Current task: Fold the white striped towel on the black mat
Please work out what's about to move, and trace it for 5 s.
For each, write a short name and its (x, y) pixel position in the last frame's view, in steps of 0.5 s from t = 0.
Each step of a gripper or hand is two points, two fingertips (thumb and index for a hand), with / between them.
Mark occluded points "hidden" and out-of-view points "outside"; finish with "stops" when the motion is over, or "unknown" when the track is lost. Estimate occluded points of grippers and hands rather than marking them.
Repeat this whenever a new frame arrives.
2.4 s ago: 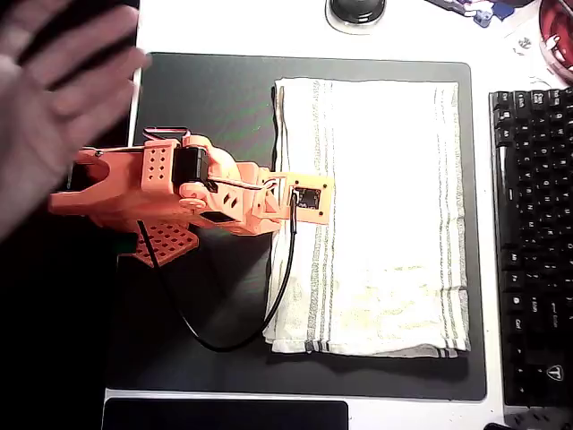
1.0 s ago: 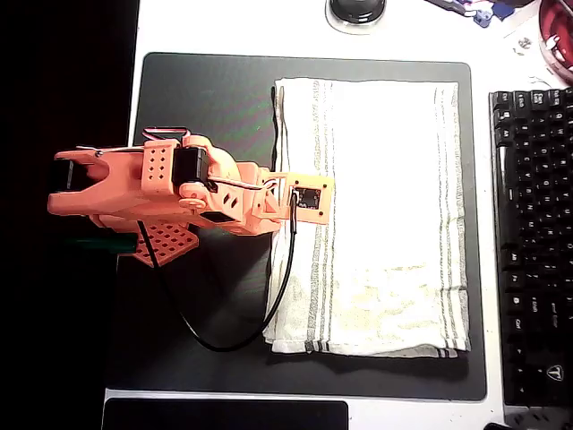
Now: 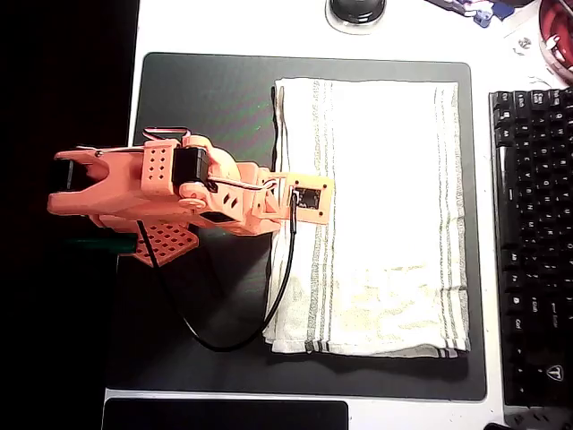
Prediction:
orange robot gripper: (279, 222)/(279, 211) (279, 222)/(279, 211) (279, 222)/(279, 211) (279, 222)/(279, 211) (279, 221)/(279, 211) (279, 220)/(278, 209) (282, 219)/(281, 209) (304, 187)/(303, 175) (345, 116)/(343, 101) (352, 105)/(350, 84) (354, 103)/(351, 77)
human hand: outside outside outside outside outside outside outside outside (56, 345)/(77, 318) (72, 346)/(95, 321) (88, 347)/(112, 323)

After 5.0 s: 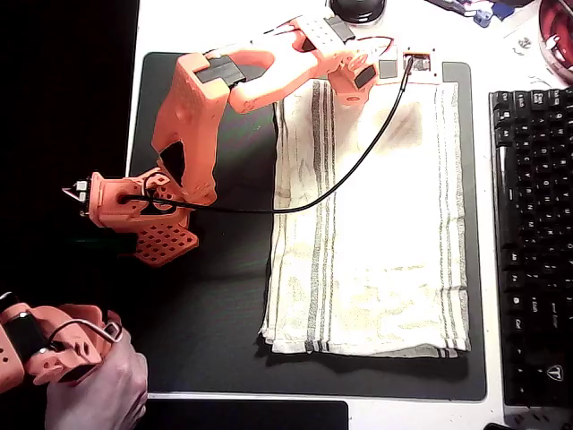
white striped towel: (368, 218) (369, 219) (370, 220) (372, 221) (370, 243) (369, 265) (369, 274) stops
orange robot gripper: (354, 104)/(351, 77) (354, 96)/(352, 83) (361, 112)/(361, 104) (374, 143)/(374, 135) (365, 223)/(369, 211) (356, 303)/(364, 286) (355, 323)/(369, 289) (344, 255)/(346, 210) (321, 217)/(315, 179) (304, 219)/(301, 192) (293, 221)/(292, 202)
human hand: (90, 348)/(114, 323) (67, 346)/(88, 321) outside outside outside outside outside outside outside outside outside

